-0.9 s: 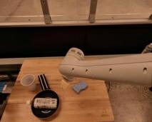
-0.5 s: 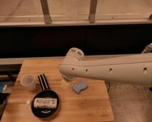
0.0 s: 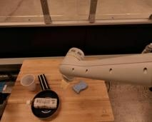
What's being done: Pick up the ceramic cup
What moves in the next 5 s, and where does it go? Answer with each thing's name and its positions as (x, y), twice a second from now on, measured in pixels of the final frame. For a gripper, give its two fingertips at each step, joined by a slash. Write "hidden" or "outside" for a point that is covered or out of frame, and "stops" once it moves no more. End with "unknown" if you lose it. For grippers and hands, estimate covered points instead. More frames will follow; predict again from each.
robot's right gripper: (63, 88)/(73, 71) (63, 88)/(73, 71) (63, 88)/(73, 71) (63, 85)/(72, 69) (53, 76)/(59, 61) (39, 74)/(43, 59) (23, 83)/(24, 67) (22, 84)/(22, 69) (27, 84)/(28, 69) (27, 83)/(28, 69) (27, 84)/(27, 74)

